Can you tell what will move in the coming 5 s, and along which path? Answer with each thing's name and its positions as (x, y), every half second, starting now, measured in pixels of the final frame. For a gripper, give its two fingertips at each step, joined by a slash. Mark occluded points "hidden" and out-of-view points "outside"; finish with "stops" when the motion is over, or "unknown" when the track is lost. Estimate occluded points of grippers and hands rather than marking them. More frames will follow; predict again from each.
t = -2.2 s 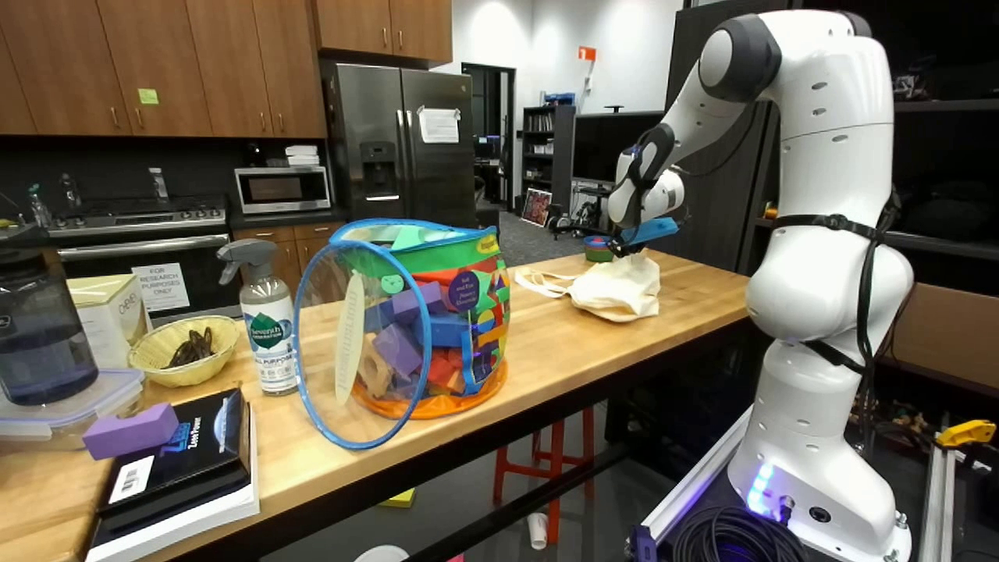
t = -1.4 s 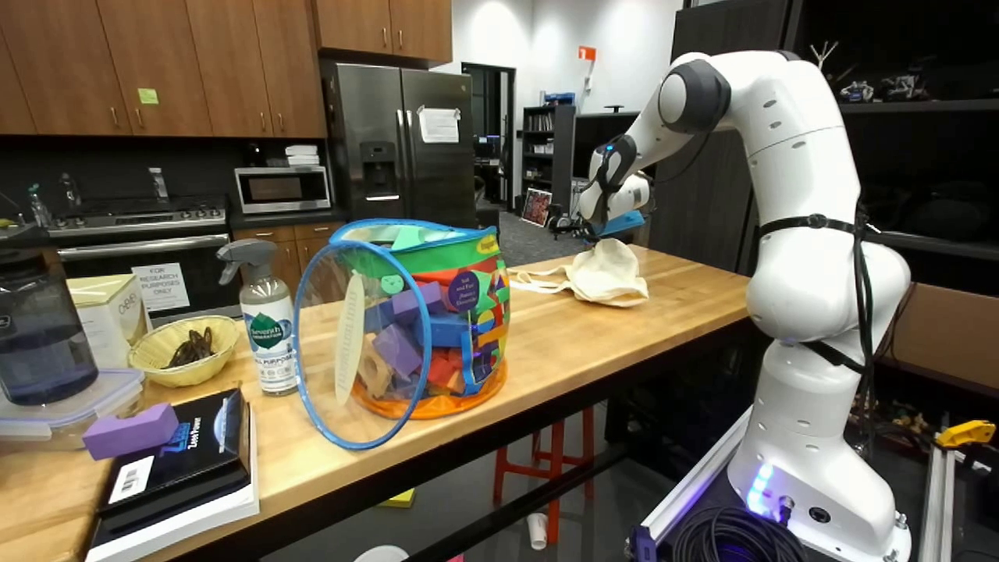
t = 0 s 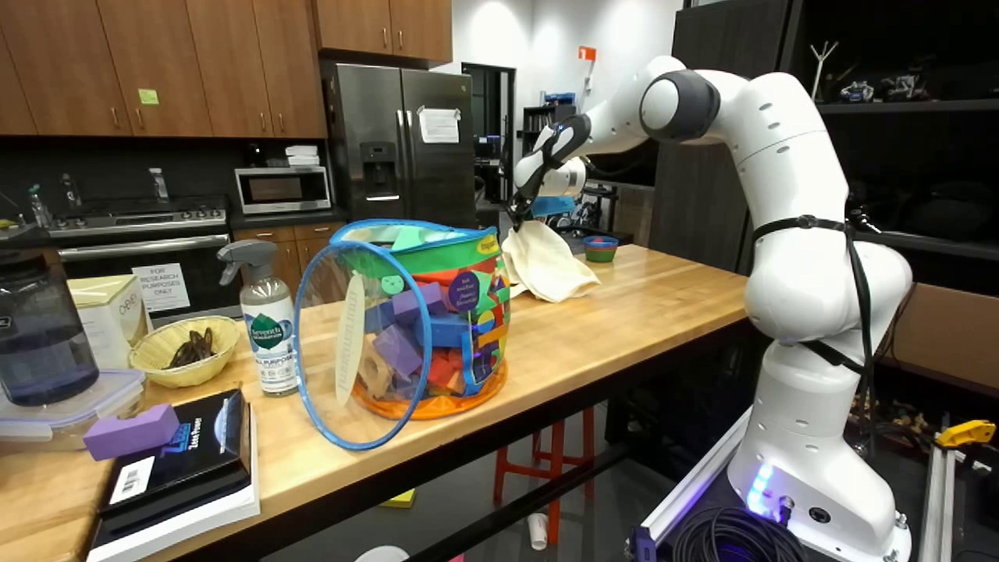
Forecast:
cream canvas tote bag: (545, 262) (530, 264) (515, 266) (500, 267) (490, 265) (492, 266) (506, 278) (529, 294) (544, 307) (553, 318) (560, 322)
gripper: (517, 228)/(516, 228) (497, 229)/(496, 229) (483, 230)/(481, 230) (461, 229)/(460, 229) (455, 218)/(454, 218) (463, 214)/(461, 214) (473, 228)/(472, 229) (490, 253)/(489, 254) (514, 267)/(513, 268) (530, 278)/(529, 278) (560, 283)/(559, 283)

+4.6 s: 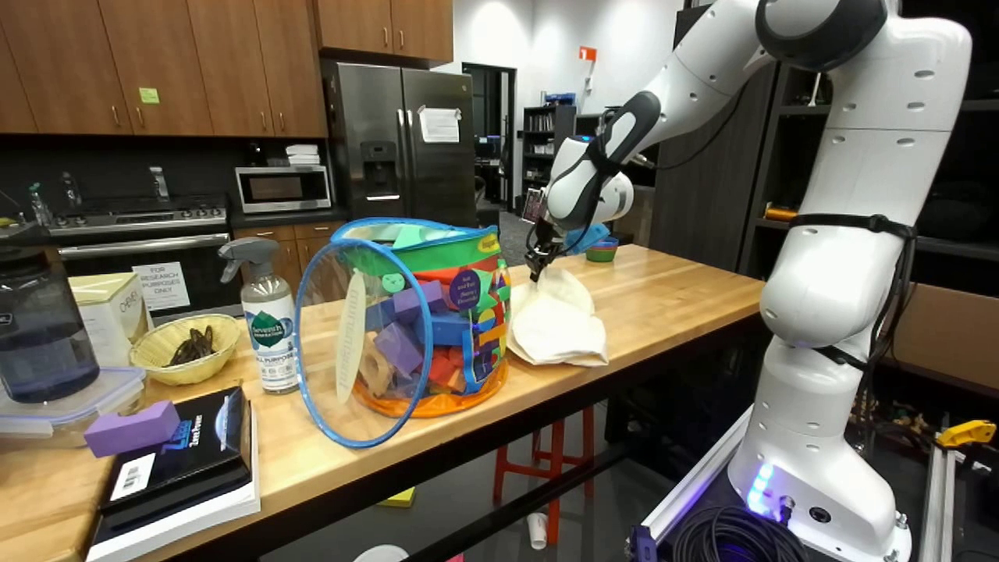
cream canvas tote bag: (554, 320) (564, 320) (581, 312) (606, 304) (622, 297) (630, 289) (629, 281) (628, 273) (609, 267) (581, 263) (555, 259)
gripper: (535, 279)/(534, 280) (567, 283)/(566, 284) (597, 281)/(595, 282) (624, 277)/(623, 277) (645, 273)/(643, 273) (655, 270)/(654, 271) (654, 261)/(653, 262) (626, 245)/(625, 246) (595, 233)/(594, 233) (561, 222)/(560, 223) (536, 219)/(535, 220)

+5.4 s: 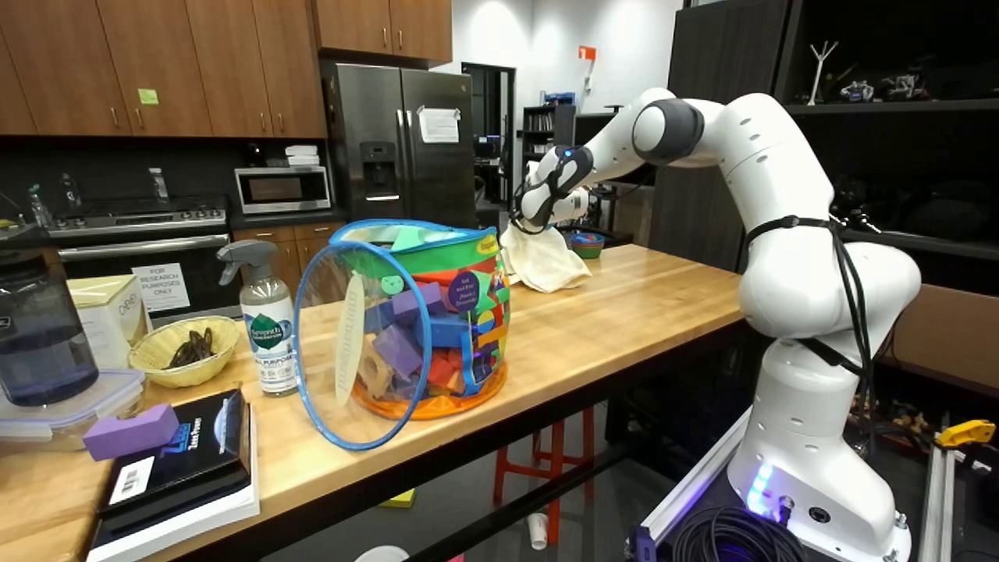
cream canvas tote bag: (540, 259) (518, 261) (499, 262) (492, 266) (491, 270) (514, 278) (539, 285) (554, 290) (566, 296) (578, 301) (595, 302)
gripper: (515, 220)/(514, 220) (488, 218)/(487, 218) (463, 217)/(462, 218) (440, 221)/(439, 221) (436, 236)/(435, 237) (470, 248)/(469, 249) (493, 256)/(492, 257) (513, 265)/(512, 265) (526, 275)/(526, 275) (545, 287)/(545, 288) (569, 296)/(568, 296)

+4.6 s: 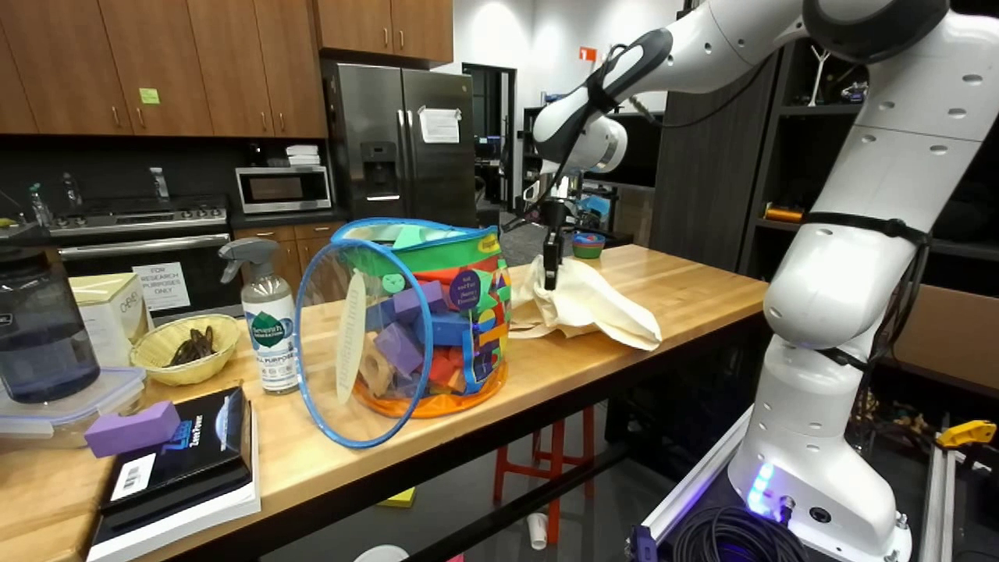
cream canvas tote bag: (581, 301) (599, 303) (618, 300) (638, 296) (654, 294) (667, 292) (665, 287) (649, 280) (618, 274) (588, 268) (564, 263)
gripper: (550, 290)/(550, 290) (573, 296)/(573, 296) (598, 293)/(597, 293) (616, 290)/(615, 290) (626, 289)/(625, 289) (628, 287)/(627, 287) (626, 278)/(625, 278) (610, 263)/(609, 264) (586, 252)/(585, 252) (558, 240)/(557, 240) (532, 231)/(532, 231)

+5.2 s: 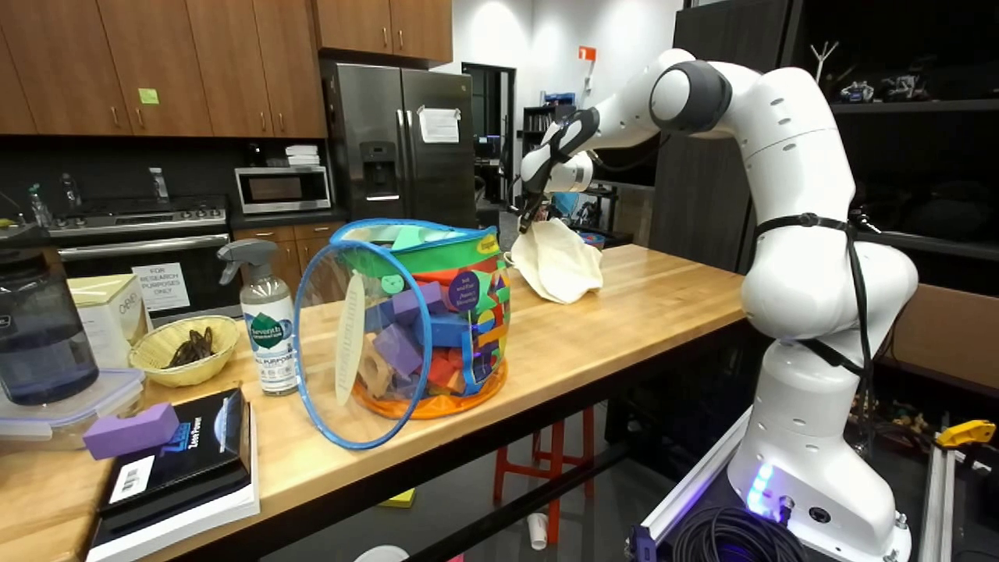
cream canvas tote bag: (556, 262) (536, 262) (514, 265) (502, 268) (494, 271) (514, 279) (532, 286) (544, 290) (558, 293) (572, 294) (586, 295)
gripper: (523, 229)/(523, 230) (499, 229)/(498, 230) (472, 231)/(471, 231) (450, 232)/(449, 233) (444, 238)/(444, 239) (467, 256)/(467, 257) (484, 264)/(483, 265) (494, 268)/(494, 268) (517, 277)/(516, 277) (537, 281)/(537, 282) (556, 284)/(556, 285)

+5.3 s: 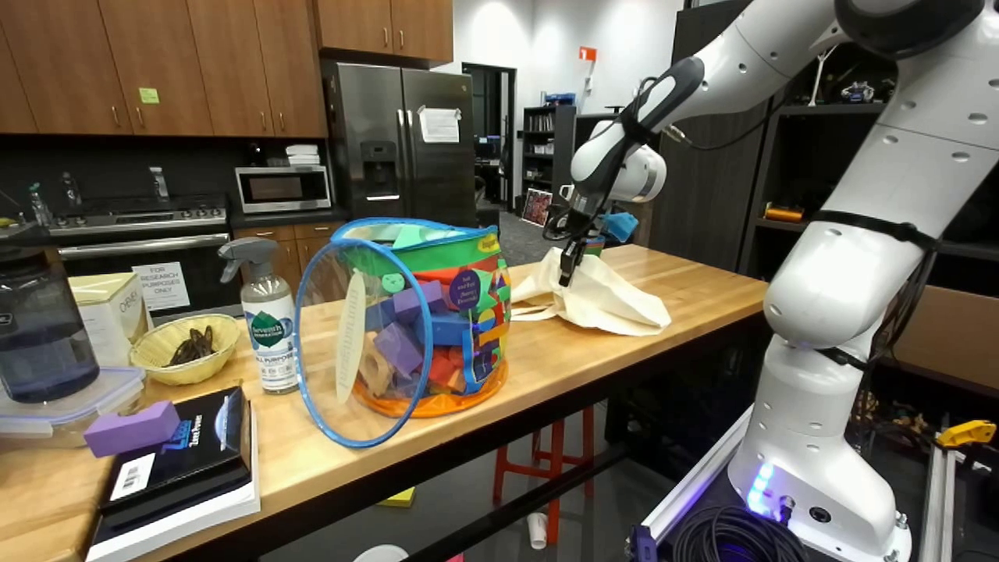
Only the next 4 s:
cream canvas tote bag: (593, 295) (611, 292) (618, 287) (625, 284) (629, 280) (615, 274) (587, 270) (556, 267) (543, 267)
gripper: (564, 285)/(563, 285) (576, 278)/(575, 279) (577, 269)/(576, 269) (582, 265)/(581, 266) (591, 258)/(590, 259) (580, 250)/(579, 250) (557, 242)/(555, 242) (528, 232)/(527, 233) (513, 229)/(512, 229)

